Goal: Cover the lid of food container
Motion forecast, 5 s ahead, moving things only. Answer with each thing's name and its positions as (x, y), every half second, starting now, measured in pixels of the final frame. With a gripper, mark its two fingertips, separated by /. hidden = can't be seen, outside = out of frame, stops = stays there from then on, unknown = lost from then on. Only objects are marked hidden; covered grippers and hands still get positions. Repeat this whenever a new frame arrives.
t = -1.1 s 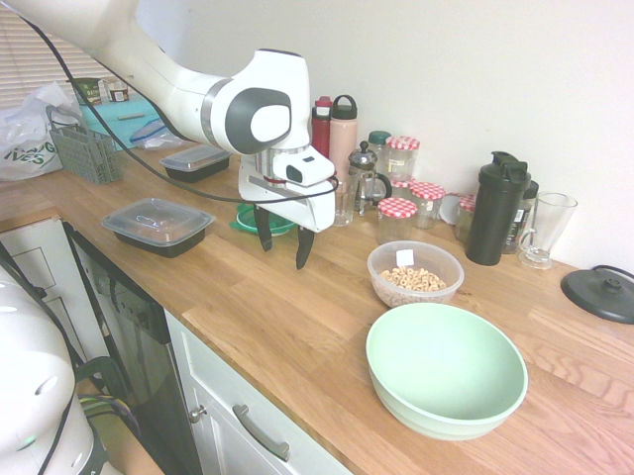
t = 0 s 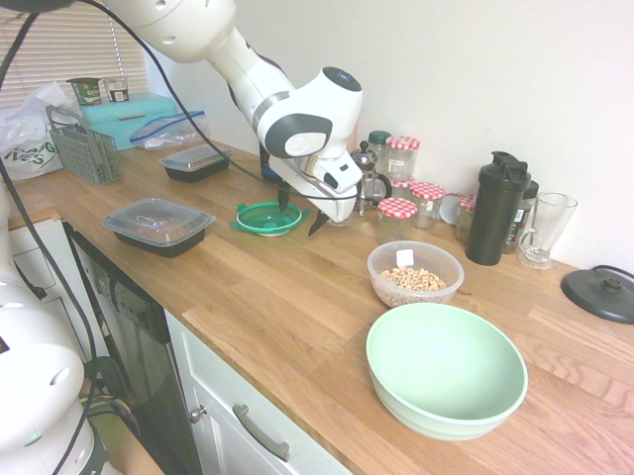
green lid with white handle: (268, 218) (268, 218) (268, 218) (268, 218) (264, 217) (265, 216) (272, 206) (291, 174) (337, 161) (395, 161) (445, 153)
robot gripper with black fingers: (281, 212)/(309, 236) (288, 213)/(312, 238) (271, 205)/(293, 234) (276, 210)/(294, 236) (278, 217)/(288, 232) (281, 217)/(287, 226) (288, 196)/(294, 204) (301, 145)/(313, 151) (337, 121)/(353, 125) (386, 117)/(405, 112) (425, 110)/(445, 94)

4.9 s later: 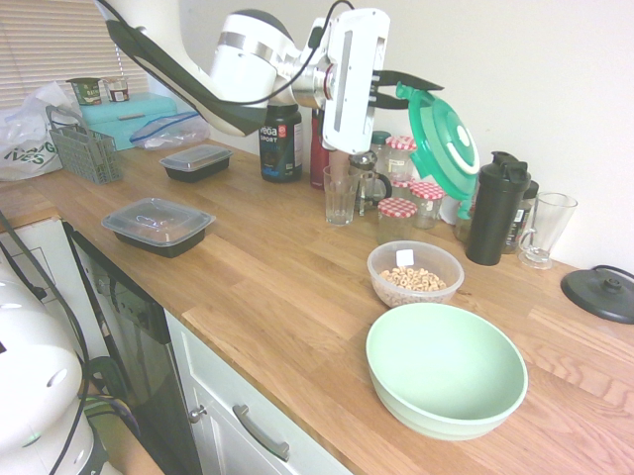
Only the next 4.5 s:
green lid with white handle: (443, 147) (458, 188) (462, 216) (454, 228) (445, 236) (435, 239) (430, 240) (423, 247) (410, 258) (410, 262)
robot gripper with black fingers: (423, 104)/(443, 88) (436, 148)/(457, 134) (437, 180)/(458, 166) (431, 194)/(451, 180) (421, 201)/(442, 188) (411, 204)/(432, 191) (404, 205)/(425, 191) (391, 219)/(412, 203) (354, 245)/(374, 221) (308, 227)/(340, 210)

